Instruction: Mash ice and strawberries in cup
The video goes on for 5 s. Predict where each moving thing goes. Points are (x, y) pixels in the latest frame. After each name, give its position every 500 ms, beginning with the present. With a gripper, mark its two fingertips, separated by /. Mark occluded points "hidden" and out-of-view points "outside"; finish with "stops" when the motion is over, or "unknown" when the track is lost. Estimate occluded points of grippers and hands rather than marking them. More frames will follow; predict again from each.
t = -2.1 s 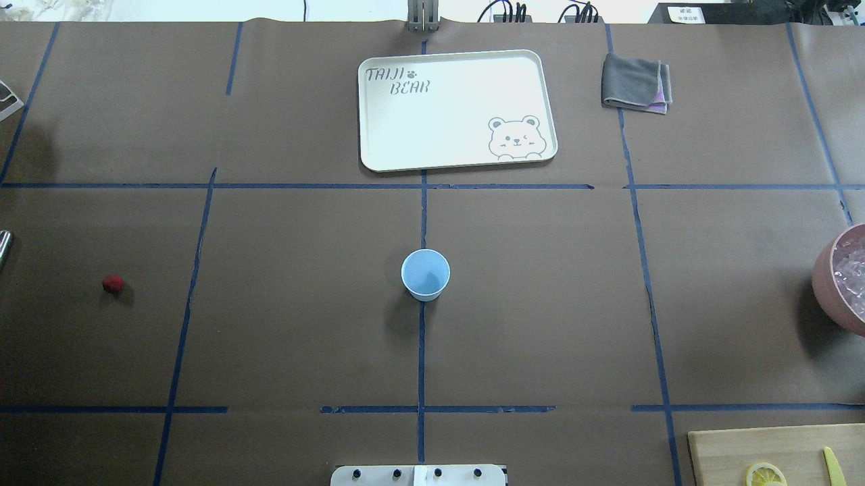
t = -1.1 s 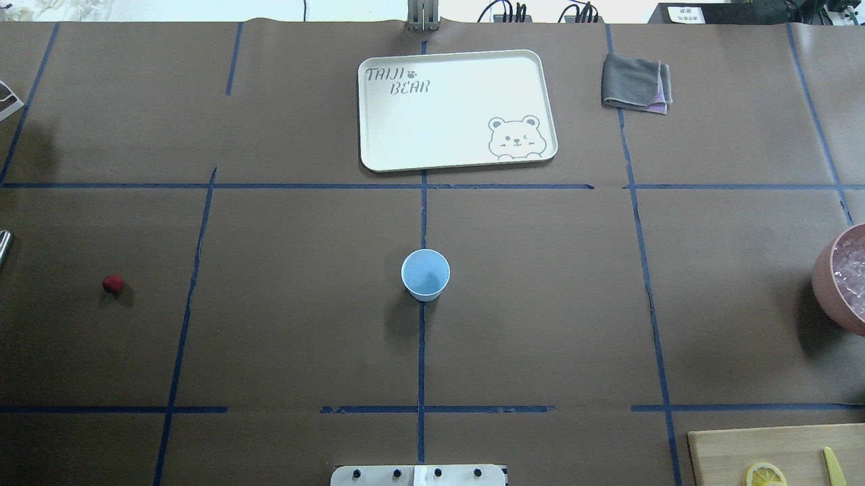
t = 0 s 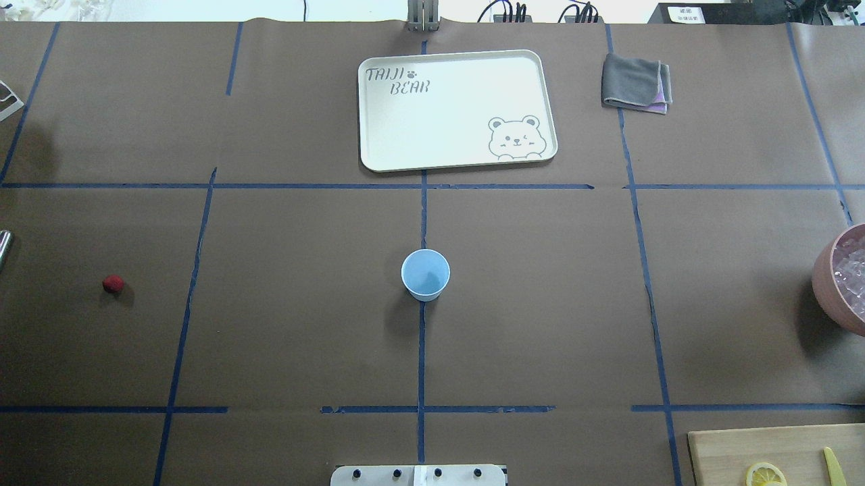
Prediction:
clear ice cube: (854, 274) (854, 274) (854, 274) (854, 274) (855, 274) (855, 274) (856, 273) (861, 265) (861, 215) (738, 200) (619, 211)
robot's right gripper: outside outside (862, 261)/outside (858, 267)/outside (863, 276)/outside outside outside outside outside (740, 194)/(754, 190) (608, 206)/(623, 201)

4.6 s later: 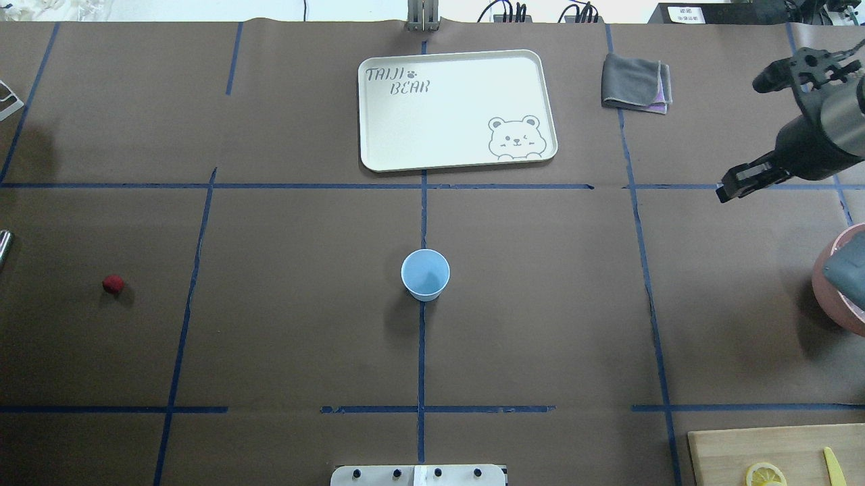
clear ice cube: (720, 198) (602, 213) (495, 230) (437, 257) (425, 271) (422, 277) stops
robot's right gripper: (720, 194)/(734, 190) (593, 209)/(607, 204) (483, 229)/(498, 226) (433, 255)/(449, 254) (425, 269)/(440, 268) (420, 269)/(435, 268) (406, 271)/(446, 267) (406, 261)/(462, 256) (504, 240)/(562, 228) (679, 220)/(734, 197) (853, 236)/outside

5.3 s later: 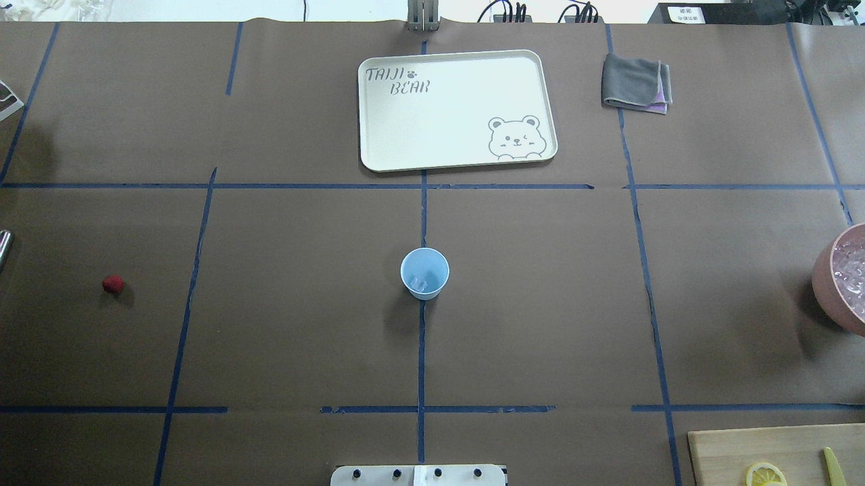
clear ice cube: hidden hidden hidden hidden hidden hidden hidden hidden hidden (833, 217) (716, 192)
robot's right gripper: outside outside outside outside outside outside outside outside outside (857, 221)/outside (719, 178)/(733, 176)

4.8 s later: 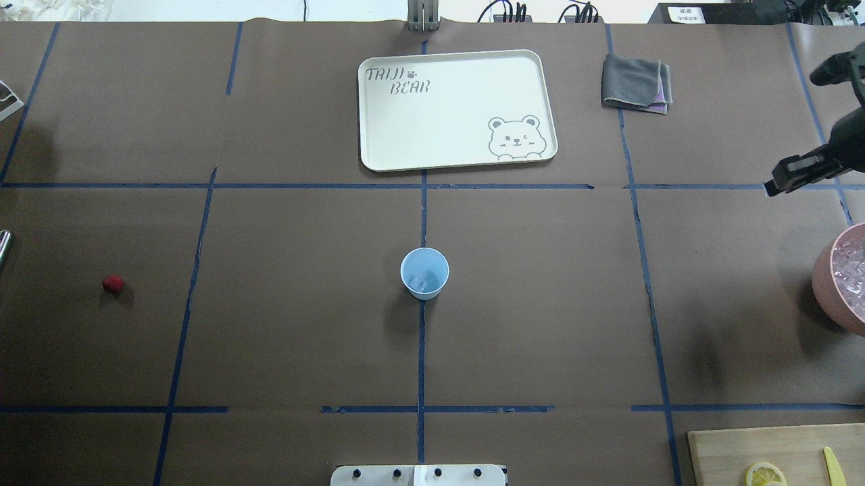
clear ice cube: (768, 190) (599, 195) (475, 225) (427, 255) (425, 272) stops
robot's right gripper: (769, 186)/(782, 183) (594, 189)/(608, 188) (461, 224)/(475, 224) (423, 249)/(437, 250) (418, 267)/(431, 267) (403, 264)/(445, 265) (428, 239)/(485, 240) (586, 209)/(643, 199) (779, 205)/(834, 186) outside outside

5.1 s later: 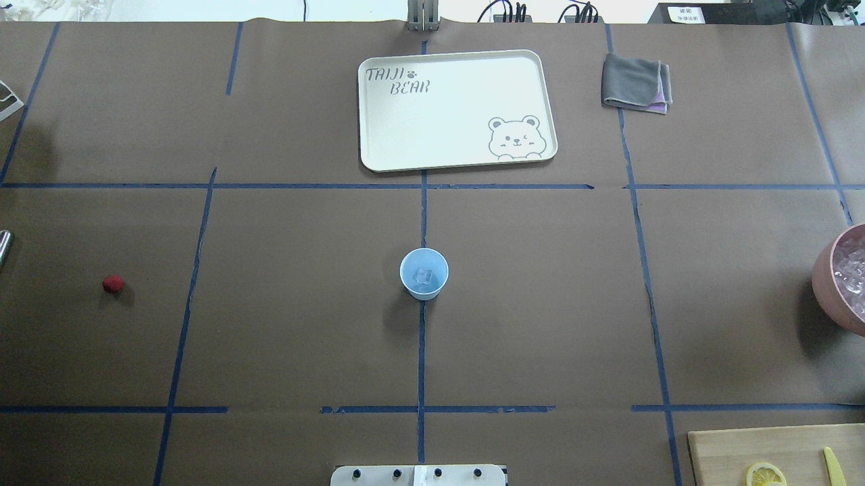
clear ice cube: (857, 290) (857, 290) (857, 290) (857, 290) (857, 290) (857, 290) (859, 288) (859, 266) (776, 219) (636, 213) (503, 235)
robot's right gripper: outside outside outside outside outside outside outside outside (795, 212)/(806, 210) (624, 198)/(637, 197) (488, 236)/(502, 235)

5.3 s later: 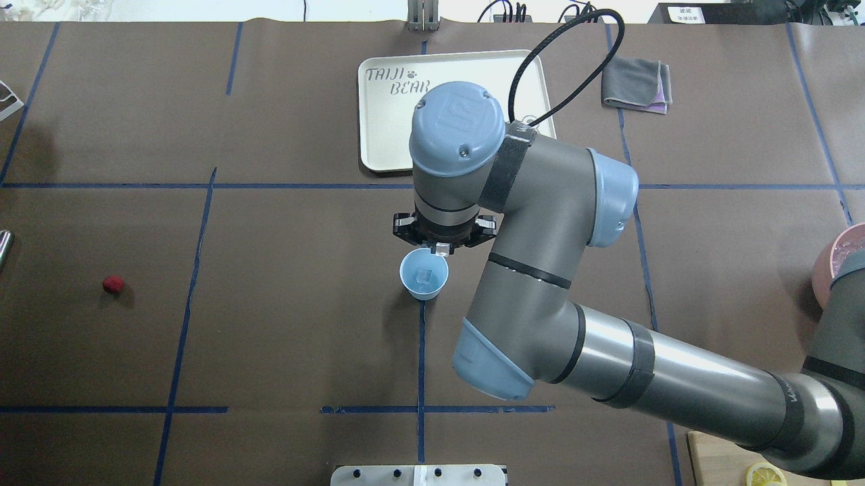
clear ice cube: (442, 250) (438, 260) (433, 270) (430, 278) stops
robot's left gripper: outside outside outside outside outside outside outside outside outside outside/(36, 217) (48, 249)/(100, 253)
robot's right gripper: (440, 247)/(453, 247) (422, 261)/(435, 261) (409, 263)/(443, 263) (400, 246)/(457, 247) (476, 180)/(536, 181) (660, 143)/(718, 132) outside outside outside stops

